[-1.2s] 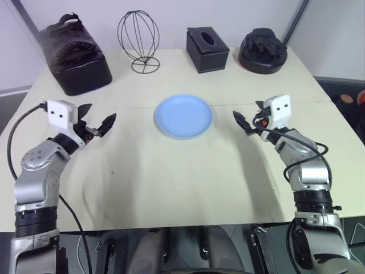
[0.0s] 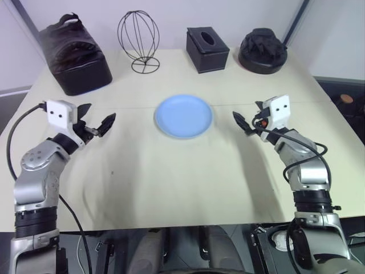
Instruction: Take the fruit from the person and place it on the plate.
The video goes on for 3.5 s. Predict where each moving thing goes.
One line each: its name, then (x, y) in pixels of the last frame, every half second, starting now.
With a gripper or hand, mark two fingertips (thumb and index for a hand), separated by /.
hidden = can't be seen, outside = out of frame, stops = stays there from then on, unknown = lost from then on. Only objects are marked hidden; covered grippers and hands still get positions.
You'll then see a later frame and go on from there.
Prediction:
orange fruit: hidden hidden (153, 72) (147, 75) (143, 80) (140, 83) (159, 89) (176, 104)
left gripper: (116, 113)/(92, 103) (116, 113)/(92, 104) (117, 114)/(92, 104) (126, 108)/(102, 97) (143, 98)/(119, 86) (157, 89)/(133, 76) (173, 96)/(155, 81) (188, 109)/(175, 92)
right gripper: (233, 111)/(255, 102) (230, 114)/(251, 103) (226, 117)/(246, 105) (214, 130)/(229, 112) (209, 132)/(225, 113) (206, 133)/(221, 115) (205, 133)/(222, 115) (208, 132)/(226, 116)
human hand: outside outside (146, 54)/(151, 63) (140, 57)/(146, 65) (134, 62)/(141, 70) (134, 63)/(141, 72) (264, 83)/(271, 91) outside

